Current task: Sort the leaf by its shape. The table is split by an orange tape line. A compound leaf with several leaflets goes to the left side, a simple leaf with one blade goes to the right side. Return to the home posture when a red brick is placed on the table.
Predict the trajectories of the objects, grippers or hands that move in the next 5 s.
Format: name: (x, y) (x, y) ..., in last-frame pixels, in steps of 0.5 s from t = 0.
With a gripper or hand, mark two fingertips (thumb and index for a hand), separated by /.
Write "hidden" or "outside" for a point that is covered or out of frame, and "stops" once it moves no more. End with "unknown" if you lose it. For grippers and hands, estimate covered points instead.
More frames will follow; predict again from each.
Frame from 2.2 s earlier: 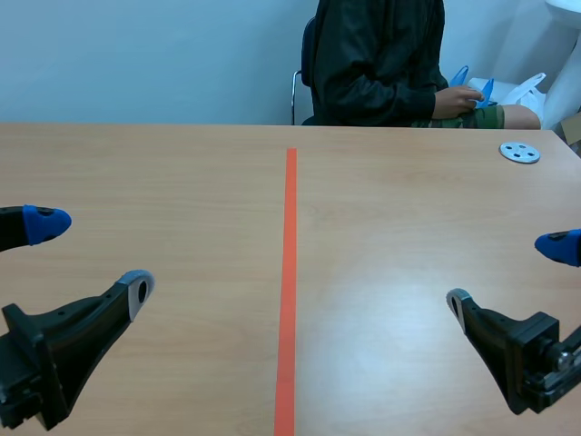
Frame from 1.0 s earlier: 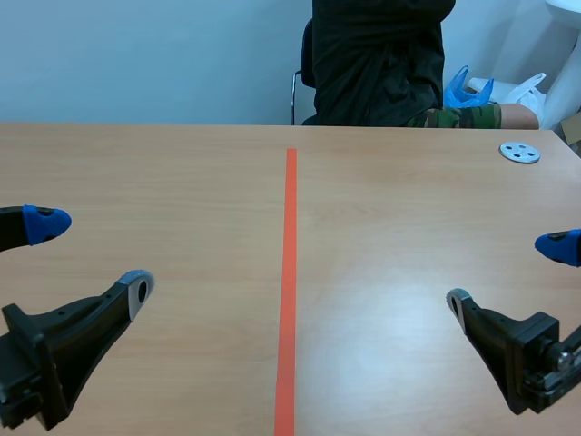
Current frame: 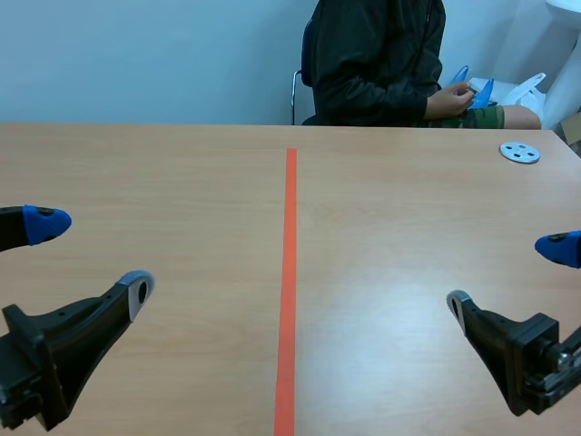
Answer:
white card with lobed leaf on blue brick: hidden hidden (495, 86) (473, 65) (445, 39) (380, 83) (312, 227) (291, 302) stops
hand on the left: (470, 84)/(475, 93) (469, 86)/(474, 94) (468, 89)/(473, 95) (451, 73)/(460, 76) (430, 53)/(443, 52) (363, 88)/(377, 104) (312, 216)/(296, 234) (308, 282)/(268, 286) (369, 187)/(349, 194) (449, 64)/(459, 80) (454, 77)/(460, 92)
hand on the right: outside outside (490, 74)/(493, 86) (482, 64)/(487, 67) (472, 52)/(480, 42) (477, 60)/(486, 54) (487, 81)/(498, 86) (491, 91)/(502, 99) (469, 83)/(474, 99) (442, 74)/(438, 101) (447, 85)/(439, 111)
robot's left gripper: (60, 222)/(136, 270) (60, 222)/(136, 270) (60, 222)/(136, 270) (60, 222)/(136, 270) (60, 222)/(136, 270) (60, 222)/(136, 270) (60, 222)/(136, 270) (60, 222)/(136, 270) (60, 222)/(136, 270) (84, 242)/(151, 300) (147, 277)/(200, 332)

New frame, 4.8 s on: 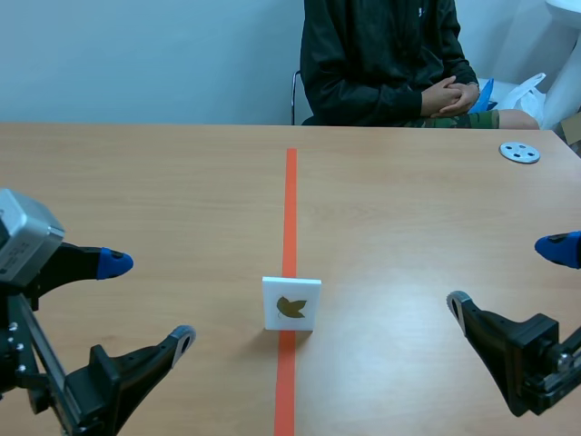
white card with lobed leaf on blue brick: (291, 303) (291, 303) (291, 303) (291, 303) (292, 300) (276, 282) (195, 208) (113, 135) (51, 174) (45, 228) (54, 227)
hand on the left: (455, 77)/(462, 93) (452, 76)/(457, 91) (455, 75)/(458, 91) (455, 75)/(458, 91) (454, 74)/(459, 91) (453, 74)/(459, 91) outside outside (459, 83)/(473, 93) (464, 87)/(477, 95) (461, 87)/(474, 95)
hand on the right: (448, 85)/(440, 110) (446, 84)/(438, 113) (446, 84)/(438, 114) (446, 84)/(438, 114) (446, 84)/(438, 114) (446, 84)/(439, 114) outside outside (465, 94)/(476, 106) outside outside
robot's left gripper: (124, 265)/(182, 324) (197, 289)/(246, 340) (250, 280)/(297, 332) (278, 281)/(317, 327) (284, 293)/(293, 303) (297, 282)/(298, 284) (233, 174)/(235, 175) (112, 131)/(114, 131) (47, 171)/(49, 171) (42, 223)/(44, 223) (52, 222)/(56, 221)

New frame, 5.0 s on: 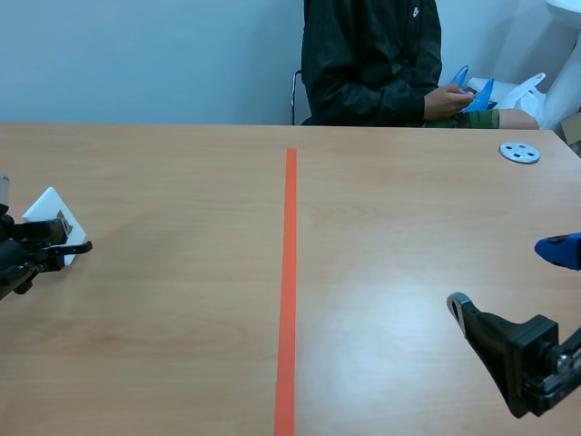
white card with leaflet sprig on green brick: hidden hidden hidden hidden hidden (478, 84) (453, 28) (424, 53) (369, 143) (299, 288) (286, 320)
hand on the left: (461, 87)/(474, 95) (464, 87)/(475, 95) (467, 87)/(475, 94) (468, 87)/(476, 94) (468, 87)/(476, 94) (468, 84)/(478, 93) (446, 42)/(456, 41) (414, 64)/(424, 68) (366, 142)/(359, 152) (313, 270)/(278, 277) (305, 241)/(283, 261)
hand on the right: outside outside outside outside outside (468, 77)/(478, 72) (468, 11)/(471, 17) (497, 61)/(503, 74) (514, 108)/(533, 124) (514, 111)/(535, 127) (512, 113)/(533, 127)
robot's left gripper: (52, 222)/(56, 221) (37, 223)/(68, 219) (9, 171)/(70, 176) (63, 153)/(128, 190) (108, 261)/(178, 306) (109, 271)/(179, 315) stops

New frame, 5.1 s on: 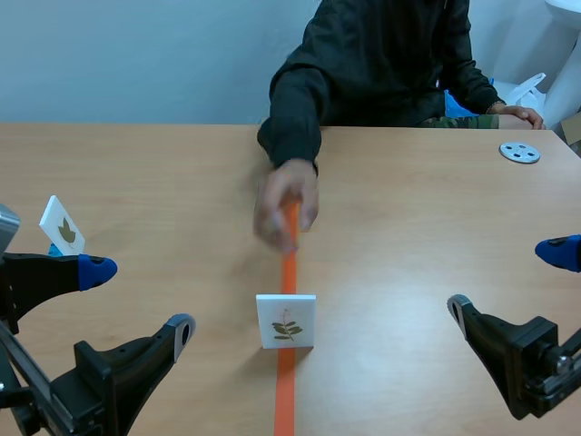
white card with leaflet sprig on green brick: (286, 321) (286, 321) (286, 321) (286, 321) (286, 321) (286, 321) (285, 320) (283, 323) (314, 295) (417, 225) (488, 209)
hand on the left: (306, 227)/(289, 251) (453, 72)/(450, 81) (455, 83)/(462, 91) stops
hand on the right: (511, 114)/(533, 127) (475, 91)/(488, 104) outside outside outside outside outside outside outside outside outside
robot's right gripper: (458, 307)/(537, 257) (457, 302)/(536, 253) (398, 316)/(463, 259) (348, 333)/(400, 277) (285, 360)/(331, 297) (256, 365)/(303, 298) (267, 341)/(286, 314) (273, 332)/(281, 323) (310, 300)/(312, 296) (418, 213)/(421, 210) (480, 206)/(484, 205)

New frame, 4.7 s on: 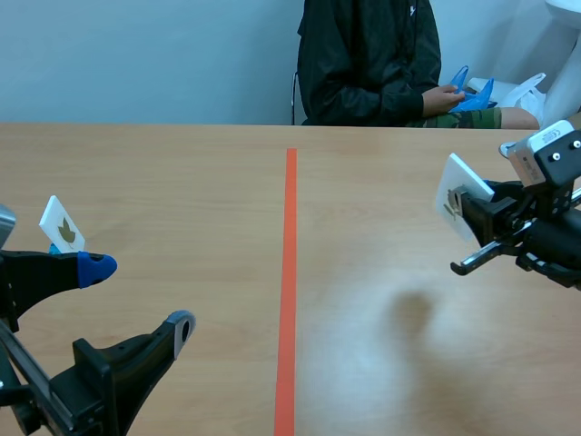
white card with leaflet sprig on green brick: (464, 200) (504, 215) (528, 234) (518, 239) stops
white card with fern leaf on red brick: hidden hidden hidden hidden (487, 77) (476, 59) (466, 53) (456, 47) (383, 75) (309, 253) (293, 297)
hand on the left: (457, 87)/(465, 94) (457, 87)/(465, 94) (457, 87)/(464, 94) (457, 87)/(464, 94) (457, 87)/(464, 94) (455, 84)/(464, 88) (448, 73)/(459, 77) (441, 62)/(454, 65) (375, 92)/(385, 108) (317, 238)/(297, 259) (363, 204)/(344, 223)
hand on the right: outside outside outside outside (486, 68)/(491, 62) (482, 48)/(493, 43) (486, 47)/(499, 42) (490, 46)/(504, 41) (479, 90)/(499, 99) (476, 110)/(502, 123) (477, 110)/(501, 123)
robot's right gripper: (454, 197)/(457, 195) (498, 211)/(502, 210) (525, 224)/(529, 225) (506, 221)/(541, 224) (497, 163)/(575, 156) (449, 174)/(527, 155) (389, 239)/(466, 196) (388, 268)/(464, 227) stops

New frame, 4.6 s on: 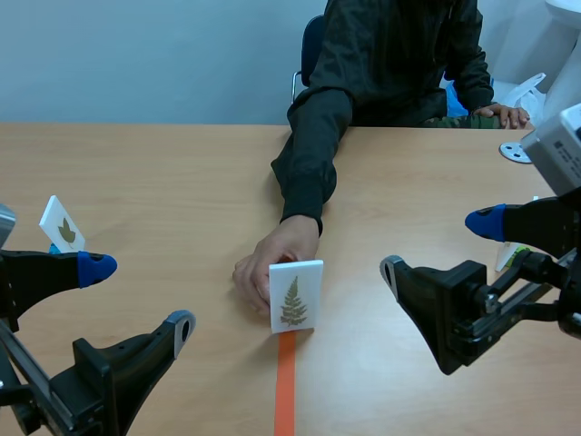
white card with fern leaf on red brick: (295, 296) (293, 298) (290, 299) (290, 300) (290, 300) (290, 300) (289, 300) (288, 299) (287, 294) (379, 233) (479, 223)
hand on the left: (306, 272)/(279, 293) (377, 187)/(360, 205) (447, 102)/(442, 117) (479, 77)/(484, 88) (480, 86)/(485, 96) stops
hand on the right: (477, 112)/(503, 125) (477, 110)/(500, 122) (478, 108)/(498, 119) (488, 96)/(504, 113) (489, 105)/(511, 117) (495, 112)/(513, 119) stops
robot's right gripper: (389, 270)/(465, 228) (389, 271)/(465, 228) (390, 273)/(466, 230) (360, 305)/(423, 260) (311, 333)/(363, 282) (268, 330)/(319, 274) (261, 325)/(297, 285) (276, 313)/(286, 302) (281, 298)/(283, 294) (367, 234)/(370, 231) (481, 216)/(485, 215)

